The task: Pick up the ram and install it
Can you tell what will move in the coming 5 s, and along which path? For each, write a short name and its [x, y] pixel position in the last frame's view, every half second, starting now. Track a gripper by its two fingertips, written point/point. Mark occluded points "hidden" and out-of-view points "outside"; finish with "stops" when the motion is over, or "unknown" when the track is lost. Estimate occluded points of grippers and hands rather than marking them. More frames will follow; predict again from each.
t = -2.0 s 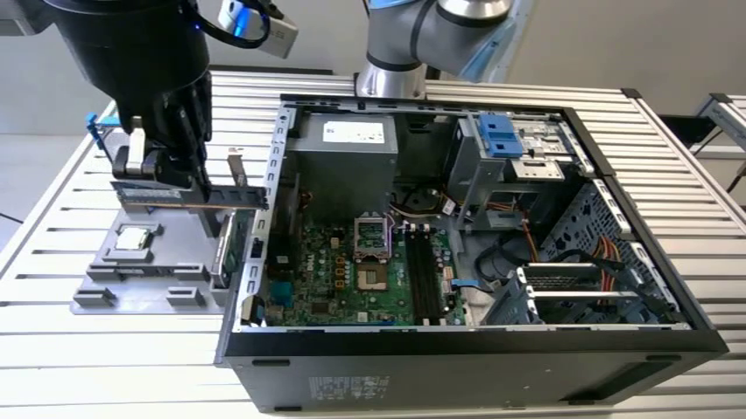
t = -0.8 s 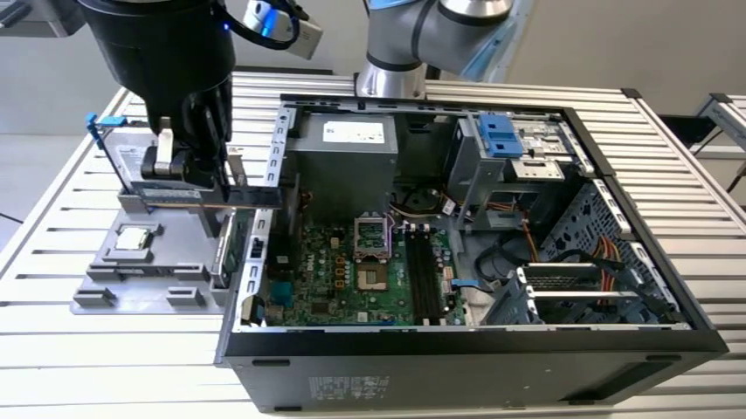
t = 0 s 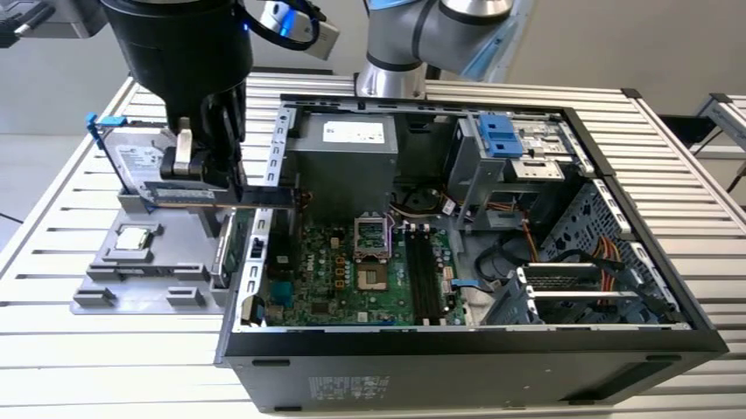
RAM stick: [220, 197] [228, 197] [235, 197] [244, 197] [250, 197] [257, 197] [263, 197] [271, 197] [279, 197] [285, 197] [292, 197]
gripper: [232, 196]/[232, 196] [239, 196]/[239, 196] [247, 196]/[247, 196] [254, 197]/[254, 197] [260, 197]/[260, 197] [267, 197]/[267, 197] [274, 197]/[274, 197] [281, 197]/[281, 197] [288, 197]/[288, 197] [294, 197]/[294, 197] [300, 197]/[300, 197]

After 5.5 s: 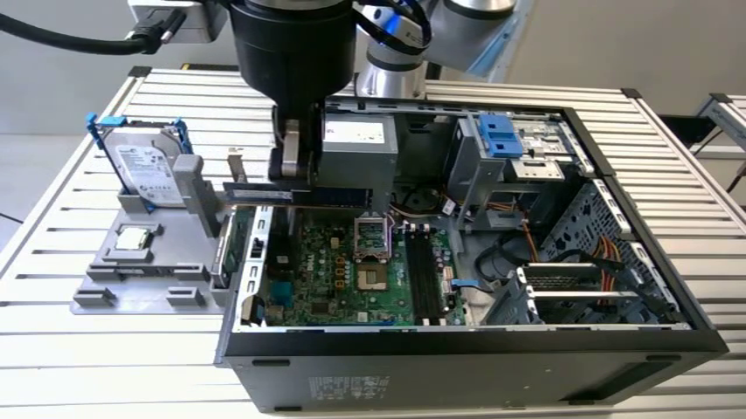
RAM stick: [298, 197] [306, 197] [313, 197] [320, 197] [327, 197] [333, 197] [340, 197] [346, 197] [351, 197] [357, 197] [363, 197]
gripper: [306, 197]/[306, 197] [312, 197]/[312, 197] [318, 197]/[318, 197] [325, 197]/[325, 197] [337, 197]/[337, 197] [343, 197]/[343, 197] [349, 197]/[349, 197] [354, 197]/[354, 197] [360, 197]/[360, 197] [366, 198]/[366, 198] [372, 198]/[372, 198]

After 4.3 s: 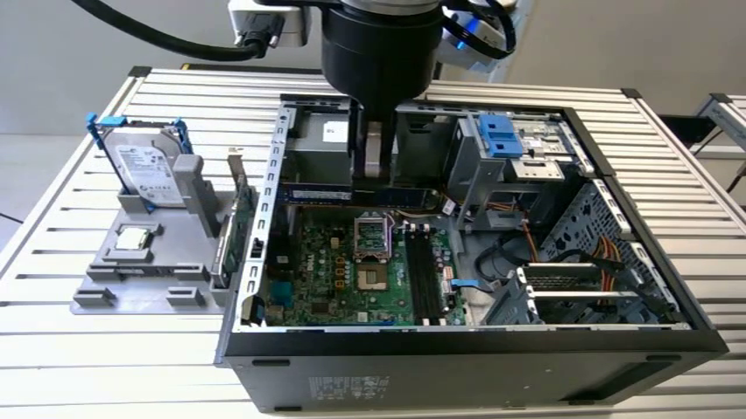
RAM stick: [354, 197] [360, 197] [367, 197] [373, 198] [379, 198] [387, 198] [394, 198] [399, 198] [407, 198] [413, 198] [419, 198]
gripper: [363, 198]/[363, 198] [369, 198]/[369, 198] [376, 198]/[376, 198] [383, 198]/[383, 198] [389, 198]/[389, 198] [394, 198]/[394, 198] [401, 198]/[401, 198] [407, 198]/[407, 198] [413, 198]/[413, 198] [419, 198]/[419, 198] [425, 198]/[425, 198]

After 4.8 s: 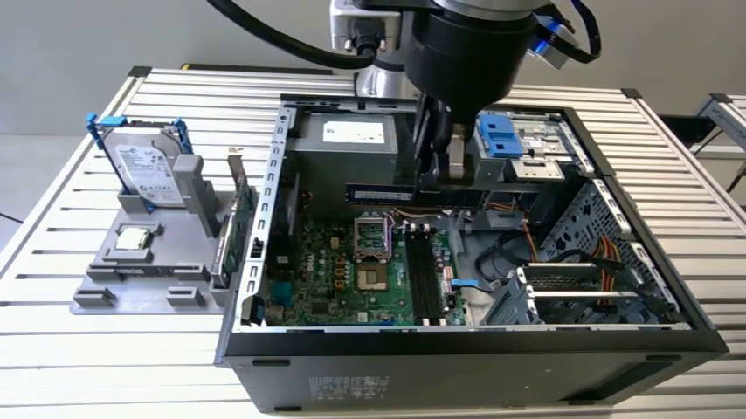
RAM stick: [416, 198] [423, 198] [430, 198] [437, 198] [445, 198] [453, 198] [458, 198] [463, 198] [469, 198] [476, 198] [481, 197]
gripper: [422, 198]/[422, 198] [428, 198]/[428, 198] [435, 198]/[435, 198] [442, 198]/[442, 198] [449, 198]/[449, 198] [457, 198]/[457, 198] [463, 198]/[463, 198] [466, 198]/[466, 198] [472, 198]/[472, 198] [479, 198]/[479, 198] [486, 198]/[486, 198]

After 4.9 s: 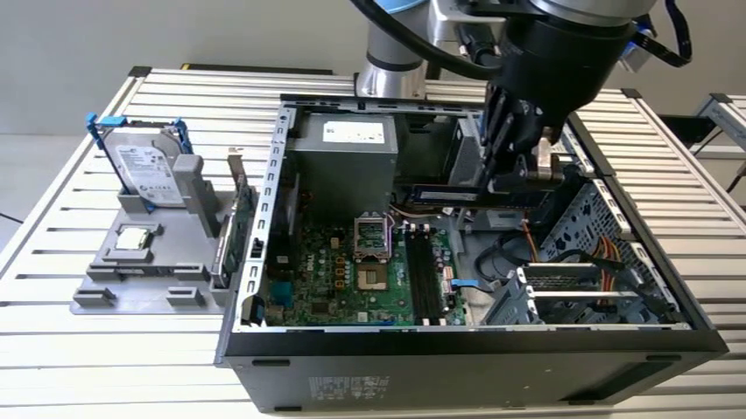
RAM stick: [481, 198] [481, 194] [481, 191] [481, 188] [481, 184] [482, 181] stops
gripper: [484, 198]/[484, 198] [489, 198]/[489, 198] [491, 196]/[491, 196] [490, 192]/[490, 192] [488, 187]/[488, 187] [487, 183]/[487, 183] stops

